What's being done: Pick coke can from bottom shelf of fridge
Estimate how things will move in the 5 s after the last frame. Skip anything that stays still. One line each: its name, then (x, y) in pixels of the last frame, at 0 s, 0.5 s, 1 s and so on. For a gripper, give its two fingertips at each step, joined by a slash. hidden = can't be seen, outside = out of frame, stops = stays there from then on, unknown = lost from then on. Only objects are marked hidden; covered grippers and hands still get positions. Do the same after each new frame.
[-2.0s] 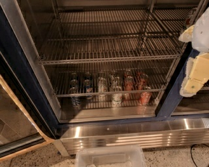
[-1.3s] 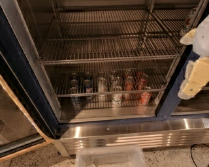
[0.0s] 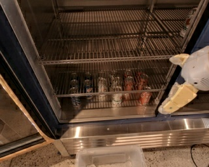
robot gripper with yellow fingers: (160, 111)/(170, 59) (144, 112)/(162, 67) (135, 113)/(156, 72) (129, 113)/(153, 76) (122, 116)/(148, 82) (115, 120)/(143, 90) (111, 124)/(140, 96) (108, 126)/(138, 102) (106, 127)/(135, 106) (105, 126)/(134, 106) (105, 124)/(134, 107)

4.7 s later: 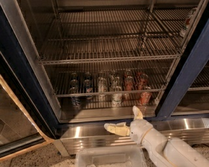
robot gripper with yellow fingers: (105, 126)/(134, 107) (105, 124)/(134, 107) (105, 122)/(133, 107) (105, 120)/(134, 107) (106, 119)/(135, 107) (108, 117)/(137, 108) (106, 116)/(137, 108) (105, 115)/(137, 107) (105, 114)/(138, 108) (106, 114)/(139, 108) (110, 112)/(137, 108)

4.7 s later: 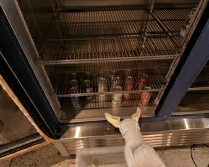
white and green can: (117, 97) (117, 97) (117, 97) (117, 97) (117, 97) (117, 97) (117, 95) (116, 93) (110, 95) (103, 99) (102, 100)
robot gripper with yellow fingers: (106, 114)/(139, 108) (113, 111)/(136, 107) (120, 107)/(132, 106) (124, 105)/(133, 105) (124, 103)/(140, 103) (125, 101)/(140, 101) (124, 96)/(140, 95) (121, 92)/(142, 91) (120, 92)/(143, 91) (121, 92)/(141, 91) (124, 91)/(138, 90)

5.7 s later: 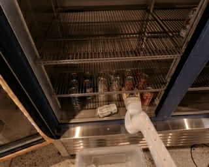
red coke can: (129, 84) (129, 84) (129, 84) (129, 84) (129, 84) (129, 84) (129, 84) (129, 85) (130, 87) (129, 88) (129, 90)

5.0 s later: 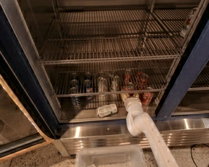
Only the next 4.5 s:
red coke can: (129, 90) (130, 90) (130, 92) (131, 94) (131, 97) (129, 104) (129, 105) (131, 107) (133, 108) (134, 109)
robot gripper with yellow fingers: (122, 90)/(136, 89) (122, 90)/(136, 89) (123, 92)/(137, 91) (123, 95)/(138, 94) (123, 98)/(138, 97) (121, 104)/(136, 103) (121, 106)/(136, 105) (123, 107)/(139, 106) (124, 109)/(141, 107) (125, 110)/(143, 108)

